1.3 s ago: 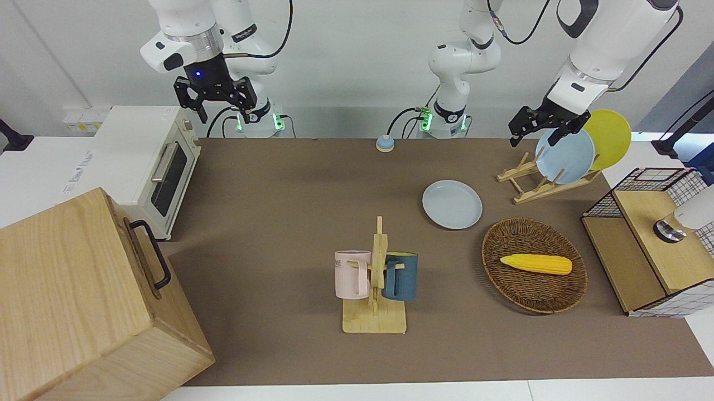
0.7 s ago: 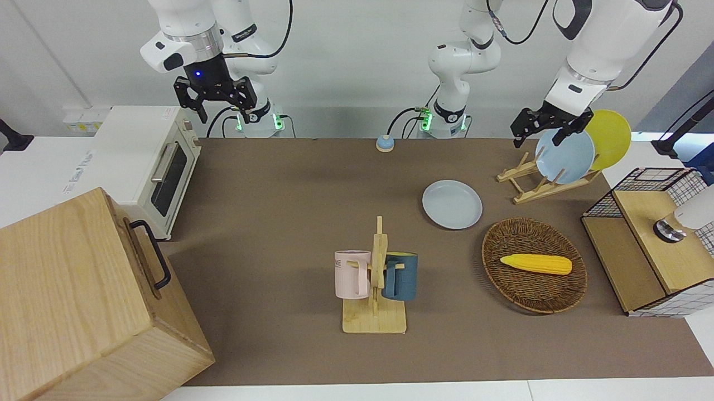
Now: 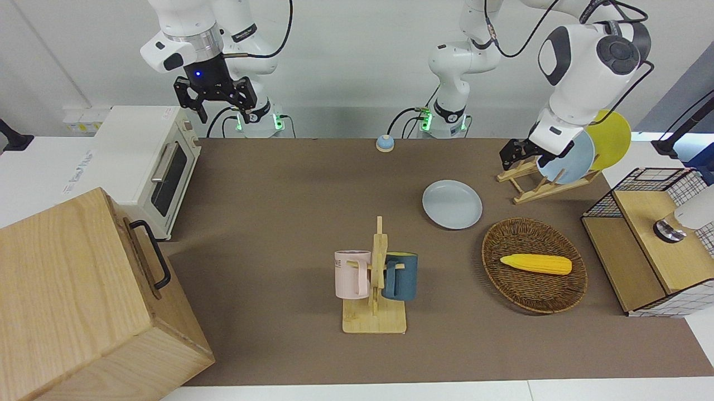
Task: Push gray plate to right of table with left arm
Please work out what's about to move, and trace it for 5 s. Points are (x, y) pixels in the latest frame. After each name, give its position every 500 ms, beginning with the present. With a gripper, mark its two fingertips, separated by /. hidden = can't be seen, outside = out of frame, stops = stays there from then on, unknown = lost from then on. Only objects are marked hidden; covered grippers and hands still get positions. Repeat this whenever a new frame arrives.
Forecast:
gray plate: (452, 204) (452, 204) (452, 204) (452, 204) (452, 204) (452, 203) (451, 203) (442, 202) (421, 200) (398, 197) (376, 195)
robot's left gripper: (506, 168)/(538, 165) (488, 182)/(518, 179) (481, 183)/(507, 180) (467, 190)/(491, 187) (466, 196)/(485, 194) (473, 197)/(475, 197) (474, 197)/(475, 197) (466, 197)/(467, 197) (446, 195)/(447, 195) (420, 190)/(421, 189) (394, 187)/(394, 187)

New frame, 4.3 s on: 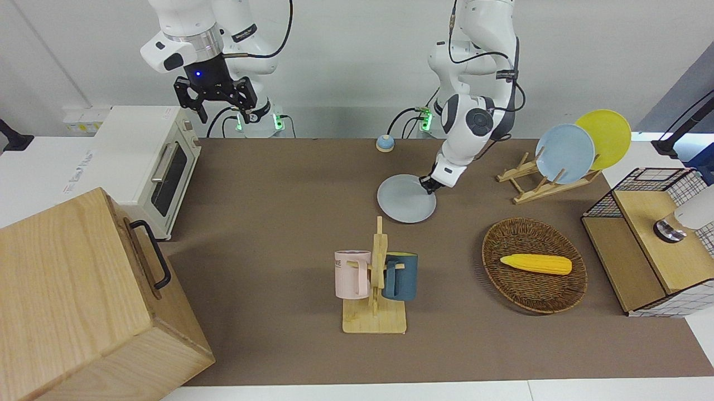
gray plate: (406, 198) (383, 196) (361, 194) (338, 193) (325, 192) (317, 194) stops
robot's left gripper: (430, 192)/(430, 192) (402, 187)/(403, 187) (383, 186)/(383, 186) (359, 184)/(360, 183) (346, 183)/(346, 183) (338, 185)/(340, 184) (337, 187)/(355, 179) (365, 176)/(388, 167) (426, 177)/(452, 171) (466, 173)/(498, 171) (495, 159)/(532, 160)

